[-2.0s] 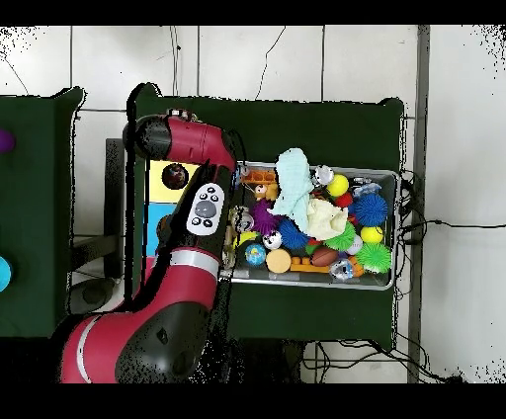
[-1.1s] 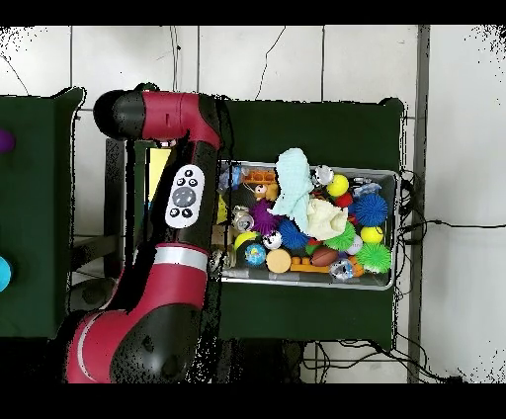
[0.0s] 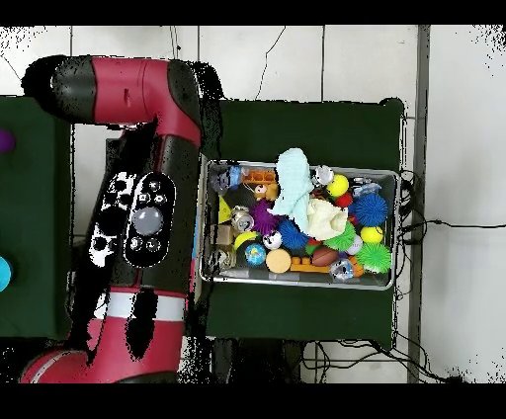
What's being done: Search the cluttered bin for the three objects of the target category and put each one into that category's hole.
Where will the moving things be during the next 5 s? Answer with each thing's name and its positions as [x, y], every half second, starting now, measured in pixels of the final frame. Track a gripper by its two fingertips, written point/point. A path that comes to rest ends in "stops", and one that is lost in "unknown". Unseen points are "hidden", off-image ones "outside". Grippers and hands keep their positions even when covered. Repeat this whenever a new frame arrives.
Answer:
gripper: [156, 105]/[156, 105] [175, 123]/[175, 123] [203, 139]/[203, 139] [209, 145]/[209, 145] [205, 155]/[205, 155] [195, 151]/[195, 151] [185, 143]/[185, 143] [180, 149]/[180, 149] [181, 168]/[181, 168] [182, 178]/[182, 178] [179, 183]/[179, 183]

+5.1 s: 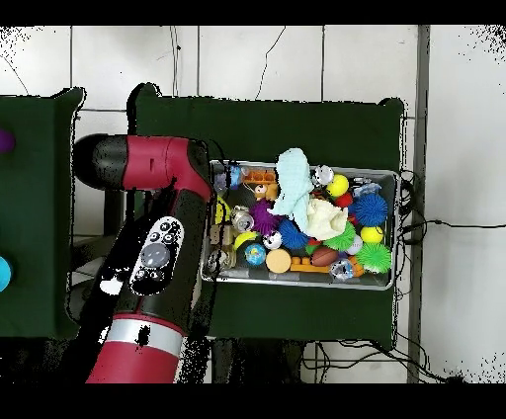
gripper: [178, 183]/[178, 183] [176, 179]/[176, 179] [176, 175]/[176, 175] [179, 172]/[179, 172] [179, 172]/[179, 173] [179, 172]/[179, 173] [179, 173]/[179, 173] [180, 173]/[180, 175] [182, 173]/[182, 178] stops

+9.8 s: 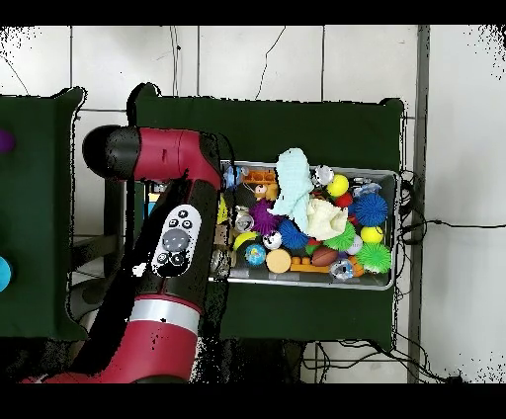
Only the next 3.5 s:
gripper: [178, 171]/[178, 185] [174, 173]/[174, 173] [166, 158]/[166, 158] [163, 143]/[163, 143] [212, 112]/[212, 112] [281, 55]/[281, 55] [326, 41]/[326, 41] [321, 27]/[321, 27]

